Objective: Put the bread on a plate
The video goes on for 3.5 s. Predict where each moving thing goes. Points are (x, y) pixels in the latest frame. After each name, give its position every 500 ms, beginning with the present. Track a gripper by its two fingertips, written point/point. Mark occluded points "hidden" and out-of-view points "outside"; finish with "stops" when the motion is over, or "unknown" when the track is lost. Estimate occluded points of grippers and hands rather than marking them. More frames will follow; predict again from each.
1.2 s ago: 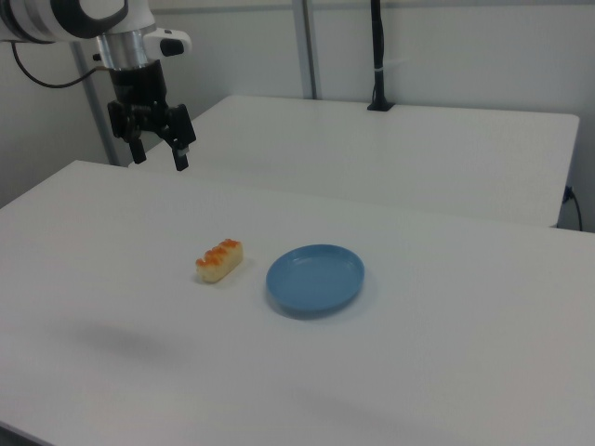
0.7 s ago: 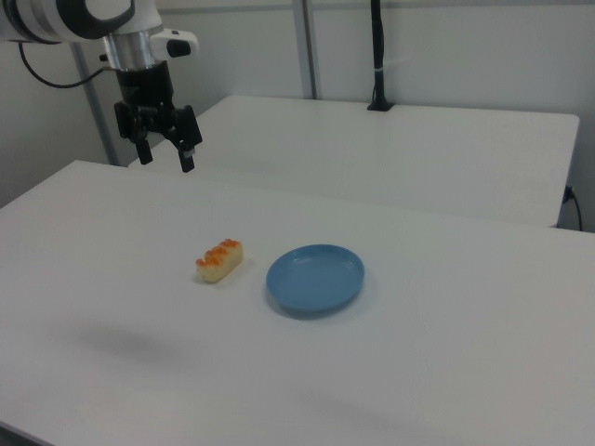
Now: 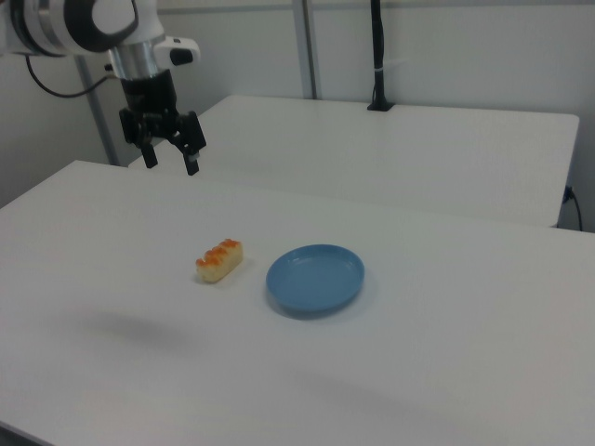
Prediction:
toasted bread roll: (219, 260) (219, 260) (220, 260) (226, 255) (232, 250) (250, 249) (301, 262) (310, 272)
gripper: (195, 173)/(157, 168) (213, 205)/(178, 201) (237, 247)/(203, 241) (239, 262)/(209, 254) (235, 270)/(217, 265) (268, 251)/(247, 249) (320, 269)/(296, 268) (332, 277)/(299, 275)

